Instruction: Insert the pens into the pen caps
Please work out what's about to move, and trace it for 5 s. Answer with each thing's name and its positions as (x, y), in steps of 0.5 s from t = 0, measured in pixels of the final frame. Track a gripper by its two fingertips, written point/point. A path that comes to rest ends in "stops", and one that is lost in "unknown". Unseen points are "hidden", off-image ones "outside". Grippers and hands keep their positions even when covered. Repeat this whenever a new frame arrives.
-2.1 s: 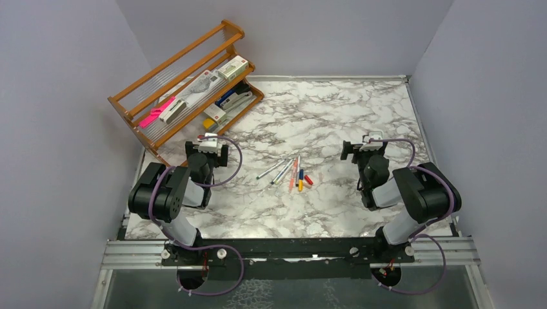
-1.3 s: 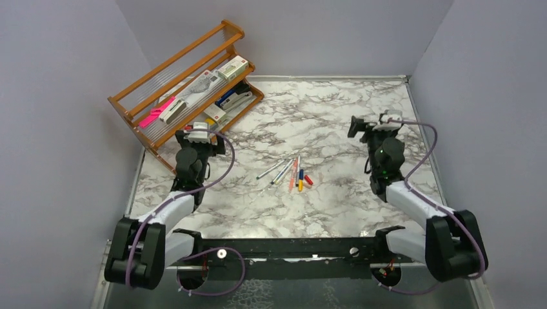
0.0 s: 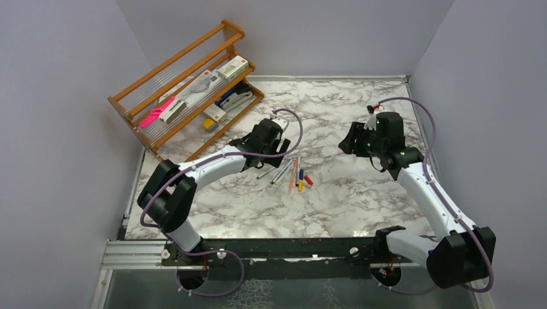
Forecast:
white pen with red tip: (272, 169) (271, 169) (269, 167) hidden hidden (308, 139) (309, 139) (304, 140) (284, 140) (272, 141) (271, 141)
robot's left gripper: (261, 149)/(279, 158) (263, 155)/(276, 166) (264, 163)/(270, 169) (271, 166)/(271, 166) (301, 144)/(301, 145) (319, 142)/(319, 142) (318, 139)/(325, 145) (322, 141)/(323, 142) (279, 136)/(280, 136) (277, 140)/(278, 140) (277, 141)/(277, 141)
robot's right gripper: (340, 144)/(352, 145) (340, 148)/(352, 149) (339, 150)/(351, 151) (335, 147)/(347, 148) (320, 129)/(332, 131) (318, 128)/(325, 129) (321, 127)/(323, 128) (320, 127)/(321, 127) (325, 132)/(338, 132) (308, 167)/(317, 163) (306, 169)/(313, 166)

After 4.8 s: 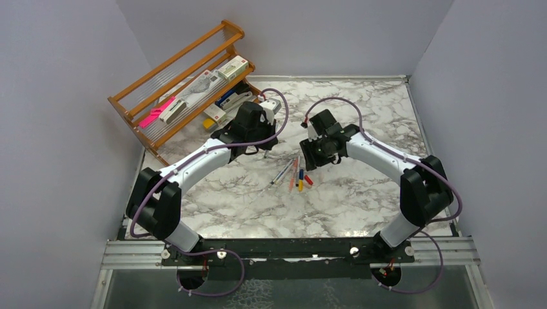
white pen with red tip: (271, 141) (271, 141) (271, 141) (271, 141) (271, 141) (280, 138) (296, 134) (305, 132) stops
red pen cap: (309, 180) (309, 180) (309, 180) (309, 180) (312, 179) (309, 151) (311, 115) (310, 102) stops
robot's left gripper: (277, 141)/(277, 141) (277, 141)/(278, 142) (277, 142)/(278, 142) (277, 141)/(277, 141) (277, 141)/(277, 142) (282, 139)/(283, 139) (304, 136)/(304, 136) (314, 134)/(314, 134) stops
robot's right gripper: (307, 169)/(317, 164) (305, 174)/(314, 170) (306, 178)/(314, 174) (306, 178)/(313, 175) (308, 178)/(312, 176) (306, 167)/(308, 166) (320, 95)/(322, 95) (310, 98)/(312, 98) stops

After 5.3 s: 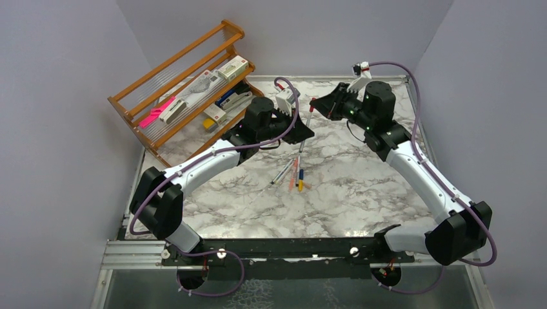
white pen with red tip: (307, 131) (309, 128) (313, 126) (316, 125) (305, 124) (279, 126) (273, 132) (272, 136) stops
red pen cap: (312, 107) (313, 110) (318, 111) (322, 110) (310, 109) (285, 107) hidden hidden hidden hidden (273, 126)
robot's left gripper: (313, 133)/(314, 133) (316, 128)/(316, 128) (321, 126)/(321, 127) (323, 126)/(323, 126) (312, 123)/(312, 123) (282, 125)/(282, 125) (275, 132)/(276, 132) (270, 135)/(274, 136) (272, 128)/(276, 128) (259, 138)/(271, 138) (255, 134)/(267, 135)
robot's right gripper: (313, 101)/(314, 101) (313, 106)/(315, 106) (319, 108)/(320, 108) (320, 109)/(322, 109) (314, 113)/(323, 114) (320, 122)/(329, 123) (319, 130)/(329, 130) (319, 131)/(329, 132) (312, 154)/(321, 154) (299, 159)/(312, 158) (298, 164)/(310, 162)

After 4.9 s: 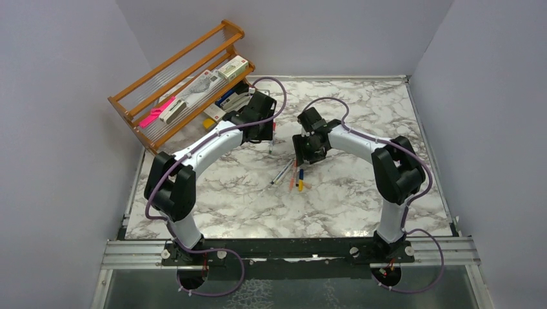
white pen with yellow tip: (298, 171) (299, 170) (300, 168) (301, 167) (309, 129) (309, 115) (309, 114) (310, 114) (307, 116) (295, 117) (290, 119)
yellow pen cap: (301, 185) (307, 187) (314, 188) (320, 190) stops
pale orange pen cap: (307, 185) (315, 187) (322, 190) (330, 192) stops
robot's left gripper: (256, 135)/(268, 135) (253, 134)/(265, 135) (251, 137)/(263, 138) (256, 134)/(268, 135) (285, 118)/(300, 122) (302, 117)/(312, 123) (310, 123)/(317, 126) (309, 120)/(316, 123) (315, 117)/(316, 117) (299, 119)/(299, 119) (296, 122)/(296, 122)
robot's right gripper: (298, 164)/(310, 162) (299, 165)/(309, 163) (301, 164)/(304, 164) (298, 159)/(300, 159) (315, 111)/(316, 111) (311, 104)/(312, 105) (311, 104)/(312, 104) (311, 104)/(312, 105) (311, 106)/(314, 106) (321, 136)/(325, 136) (324, 177)/(339, 179)

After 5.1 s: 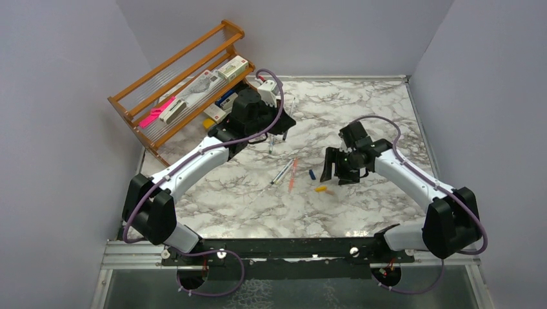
white pen with yellow tip: (289, 119) hidden hidden hidden (268, 119) (285, 117) (308, 115) stops
yellow pen cap: (320, 190) (320, 190) (320, 190) (319, 189) (314, 178) (317, 133) (324, 84) (318, 84) stops
robot's left gripper: (294, 122)/(295, 122) (278, 119)/(278, 119) (273, 119)/(273, 119) (270, 120)/(271, 120) (268, 119)/(269, 119) (288, 114)/(289, 114) (316, 119)/(317, 119) stops
robot's right gripper: (321, 180)/(339, 183) (319, 181)/(331, 188) (319, 184)/(327, 190) (317, 185)/(324, 190) (316, 181)/(317, 182) (315, 127)/(317, 128) (321, 83)/(323, 84) stops

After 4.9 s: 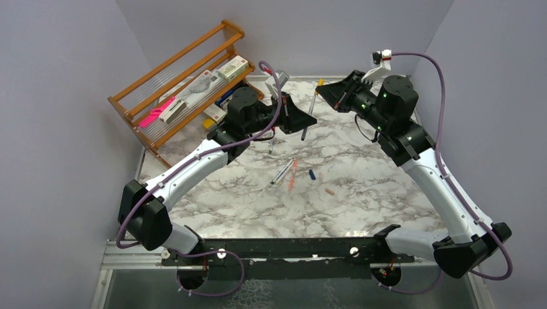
robot's left gripper: (316, 120)/(317, 120) (316, 120)/(317, 120) (316, 120)/(317, 120) (317, 116)/(318, 116) (318, 117)/(318, 117) (318, 117)/(318, 117) (318, 118)/(319, 119) (320, 118)/(320, 118) (319, 116)/(320, 116) (320, 114)/(320, 114) (320, 108)/(320, 108)
robot's right gripper: (319, 87)/(321, 87) (319, 88)/(320, 88) (327, 79)/(329, 79) (326, 80)/(327, 80) (323, 80)/(324, 80) (320, 84)/(322, 84) (323, 88)/(324, 89) (324, 88)/(326, 89) (322, 91)/(323, 91) (318, 93)/(320, 93) (316, 86)/(321, 86)

